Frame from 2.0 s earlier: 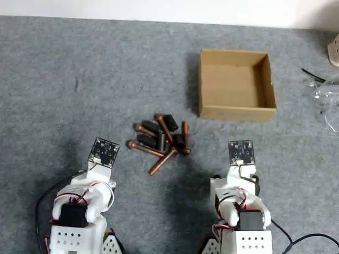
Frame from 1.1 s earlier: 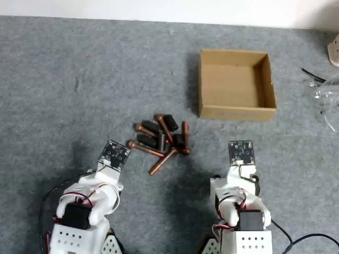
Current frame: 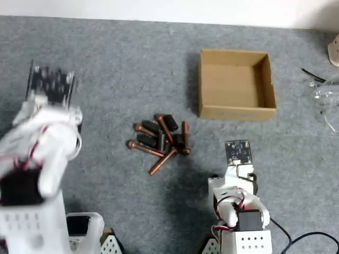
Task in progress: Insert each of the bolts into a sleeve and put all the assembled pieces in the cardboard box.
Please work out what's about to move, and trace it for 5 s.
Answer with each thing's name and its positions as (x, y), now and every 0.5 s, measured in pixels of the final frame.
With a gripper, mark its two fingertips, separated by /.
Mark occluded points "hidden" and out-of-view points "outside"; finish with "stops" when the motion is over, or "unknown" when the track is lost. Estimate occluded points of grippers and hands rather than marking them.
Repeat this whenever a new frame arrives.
left gripper: (67, 116)/(70, 117) (82, 125)/(86, 126) (81, 127)/(85, 128) (81, 128)/(84, 129) (78, 130)/(82, 131) (85, 130)/(89, 131) (100, 130)/(104, 130) (107, 140)/(110, 140) (98, 139)/(102, 139) (95, 139)/(99, 139) (95, 139)/(99, 139)
right gripper: (214, 175)/(217, 175) (214, 175)/(217, 175) (212, 176)/(215, 175) (210, 176)/(213, 176) (223, 162)/(226, 162) (229, 149)/(233, 149) (227, 141)/(231, 140) (195, 142)/(200, 141) (177, 137)/(184, 135) (169, 136)/(178, 132) (172, 143)/(182, 138)

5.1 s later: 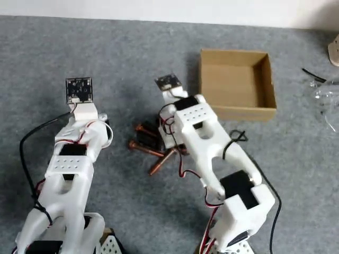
copper bolt: (163, 161) (163, 161) (163, 161) (163, 161) (163, 161) (163, 161) (163, 162) (162, 162) (159, 165) (159, 165) (158, 171)
copper bolt: (185, 138) (185, 138) (185, 138) (185, 138) (185, 138) (185, 138) (185, 138) hidden hidden hidden (192, 140)
right gripper: (173, 144)/(183, 140) (172, 147)/(182, 143) (172, 147)/(183, 142) (175, 146)/(185, 141) (174, 147)/(184, 142) (173, 146)/(183, 138) (173, 147)/(184, 139) (173, 146)/(185, 139) (170, 148)/(184, 142) (171, 149)/(188, 145) (174, 146)/(190, 143)

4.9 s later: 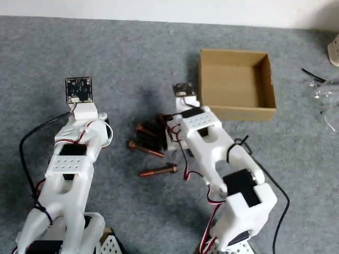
copper bolt: (166, 129) (166, 128) (165, 124) (163, 121) stops
left gripper: (95, 138)/(99, 138) (95, 138)/(99, 138) (95, 138)/(99, 138) (95, 138)/(99, 138) (95, 138)/(99, 138) (95, 138)/(99, 138) (95, 138)/(99, 138) (95, 138)/(99, 138) (95, 138)/(99, 138) (99, 139)/(103, 139) (108, 141)/(112, 141)
right gripper: (173, 146)/(190, 143) (175, 144)/(190, 141) (176, 139)/(188, 135) (180, 137)/(191, 133) (188, 135)/(198, 131) (218, 150)/(229, 149) (235, 167)/(245, 168) (236, 166)/(246, 167) (237, 165)/(247, 167) (234, 164)/(245, 165) (227, 163)/(238, 163)

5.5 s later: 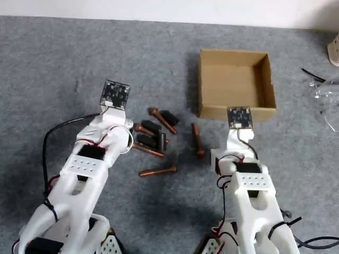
copper bolt: (146, 149) (146, 149) (146, 149) (146, 149) (146, 149) (146, 149) (145, 149) (144, 151) (144, 152) (144, 152) (140, 155)
black sleeve: (162, 142) (162, 142) (162, 142) (162, 142) (162, 142) (167, 141) (170, 142) stops
left gripper: (117, 142)/(121, 143) (119, 135)/(123, 135) (122, 140)/(127, 138) (126, 146)/(134, 142) (130, 149)/(142, 143) (129, 151)/(145, 141) (132, 151)/(148, 141) (133, 157)/(147, 145) (133, 158)/(146, 146) (129, 153)/(143, 143) (131, 151)/(139, 146)

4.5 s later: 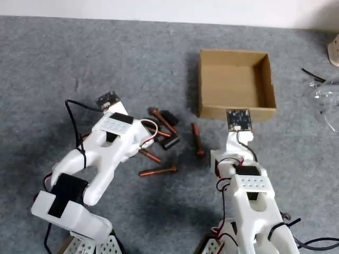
copper bolt: (144, 152) (140, 155) (133, 151) (124, 147) (115, 143) (117, 133) (122, 115) (138, 117) (147, 124) (160, 137) (163, 142)
black sleeve: hidden hidden hidden hidden (218, 145) (198, 145) (176, 145) (165, 147) (164, 148) (166, 147) (167, 147)
left gripper: (129, 153)/(143, 143) (131, 151)/(139, 146) (128, 144)/(135, 142) (119, 141)/(127, 139) (110, 138)/(119, 135) (111, 128)/(120, 125) (111, 111)/(121, 105) (127, 111)/(138, 106) (136, 117)/(148, 113) (152, 131)/(164, 128) (154, 135)/(170, 134)
right gripper: (220, 162)/(230, 162) (220, 162)/(230, 162) (220, 162)/(230, 162) (216, 151)/(227, 150) (212, 139)/(224, 137) (191, 140)/(202, 136) (168, 142)/(179, 135) (156, 144)/(168, 137) (155, 146)/(167, 138) (158, 144)/(170, 137) (159, 144)/(171, 136)

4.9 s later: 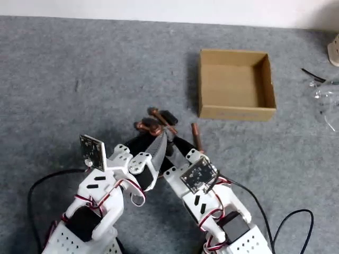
copper bolt: (162, 140) (169, 147) (173, 144) (192, 138) (199, 128) (207, 118) (219, 93) (224, 87) (228, 84) (225, 88) (218, 95)
black sleeve: (167, 148) (169, 146) (172, 144) (190, 135) (198, 125) (206, 115) (217, 90) hidden hidden hidden hidden
left gripper: (154, 134)/(165, 132) (154, 137)/(190, 143) (101, 112)/(128, 100) (106, 114)/(110, 115) stops
right gripper: (158, 144)/(171, 137) (159, 143)/(172, 134) (163, 140)/(174, 132) (181, 132)/(193, 125) (188, 122)/(201, 116) (196, 112)/(209, 107) (208, 84)/(220, 81) (216, 81)/(228, 78) (222, 79)/(233, 78) (221, 79)/(235, 77) (220, 76)/(237, 74)

